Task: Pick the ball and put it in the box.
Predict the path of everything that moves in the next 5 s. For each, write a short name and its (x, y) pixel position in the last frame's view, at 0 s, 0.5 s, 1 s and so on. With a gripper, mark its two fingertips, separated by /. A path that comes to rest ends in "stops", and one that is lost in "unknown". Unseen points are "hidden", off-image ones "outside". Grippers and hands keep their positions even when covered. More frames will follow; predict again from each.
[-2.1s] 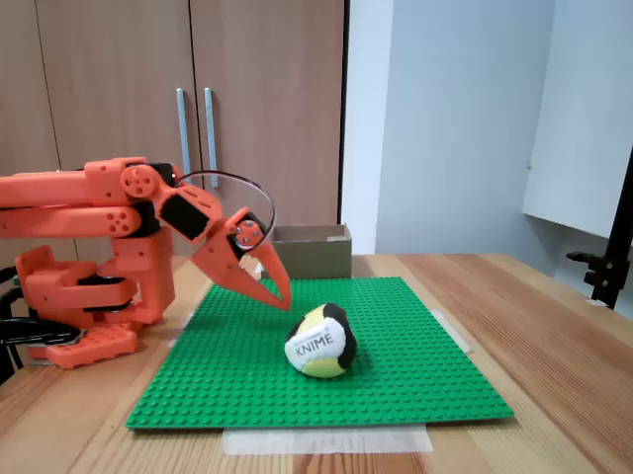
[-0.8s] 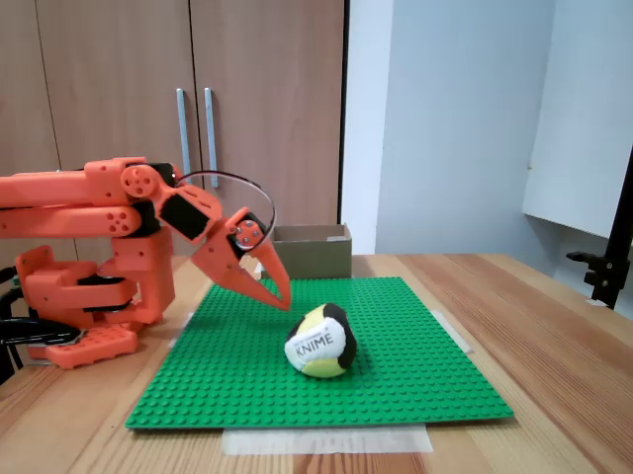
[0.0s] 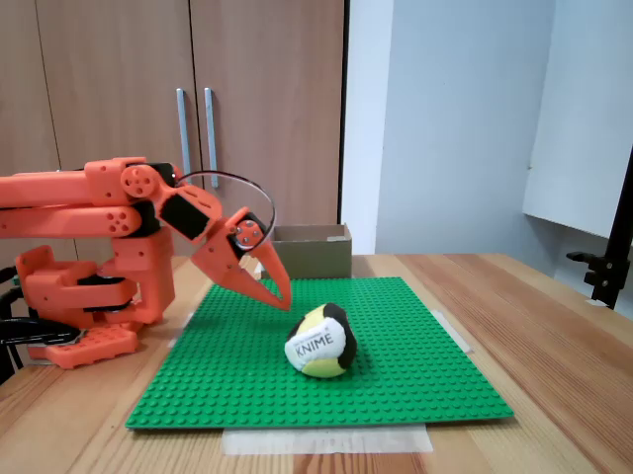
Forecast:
gripper: (282, 326)/(282, 326) (282, 326)/(282, 326) (282, 326)/(282, 326) (282, 326)/(282, 326) (293, 295)/(293, 295) (313, 264)/(313, 264) (320, 261)/(320, 261) (307, 272)/(307, 272) (299, 289)/(343, 286) (285, 313)/(353, 315) (290, 324)/(360, 327)

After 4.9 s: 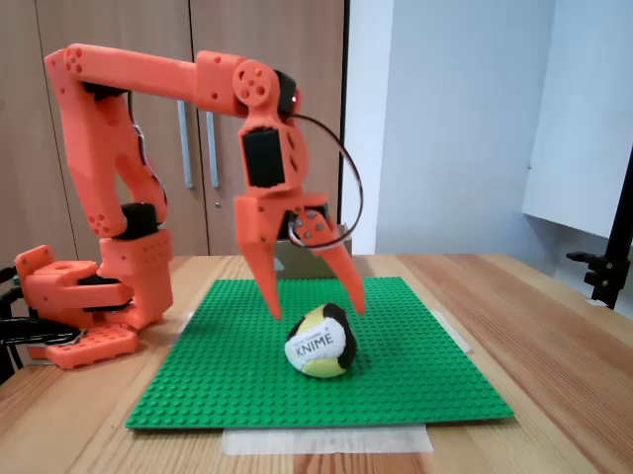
white, yellow and black ball: (320, 342) (320, 342) (320, 342) (320, 342) (321, 342) (321, 343) (321, 343) (320, 341) (319, 340) (327, 329) (341, 310)
gripper: (290, 321)/(361, 323) (287, 334)/(357, 338) (296, 338)/(365, 338) (298, 341)/(364, 341) (305, 345)/(358, 342) (306, 349)/(352, 347) (307, 351)/(340, 348) (304, 351)/(319, 350) (305, 349)/(314, 349) (312, 343)/(319, 343) (326, 329)/(332, 329)

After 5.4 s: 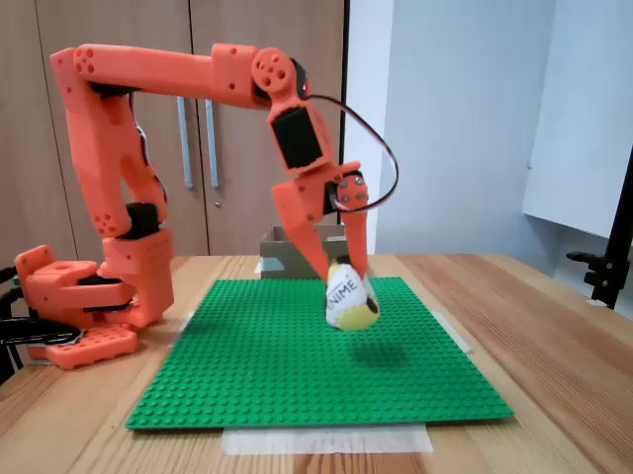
white, yellow and black ball: (351, 295) (375, 243) (385, 192) (351, 183) (319, 179) (307, 174) (304, 190) (303, 207) (302, 216) (301, 217) (305, 246)
gripper: (348, 303)/(353, 301) (371, 252)/(376, 251) (383, 201)/(387, 198) (352, 188)/(354, 185) (317, 181)/(319, 179) (307, 174)/(308, 172) (304, 186)/(306, 184) (303, 211)/(305, 210) (301, 218)/(303, 217) (300, 218)/(303, 217) (300, 217)/(315, 210)

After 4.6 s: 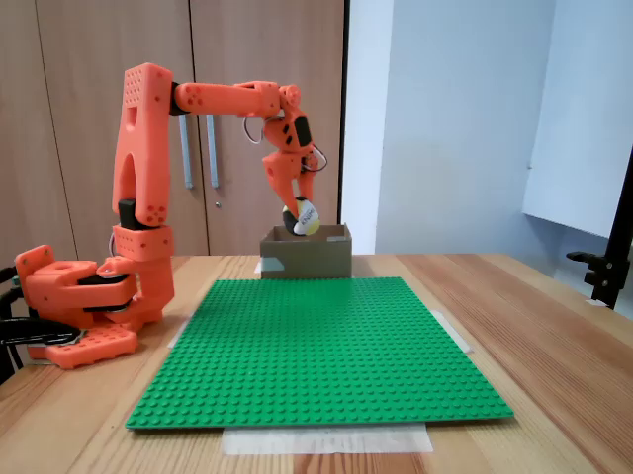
white, yellow and black ball: (301, 217) (306, 254) stops
gripper: (300, 219)/(304, 217) (301, 213)/(316, 205) (301, 195)/(314, 186) (321, 171)/(322, 171) (338, 167)/(338, 167) (335, 182)/(335, 182) (319, 215)/(319, 215) (307, 251)/(307, 251) (300, 293)/(300, 293) (295, 307)/(295, 307) (285, 325)/(285, 325)

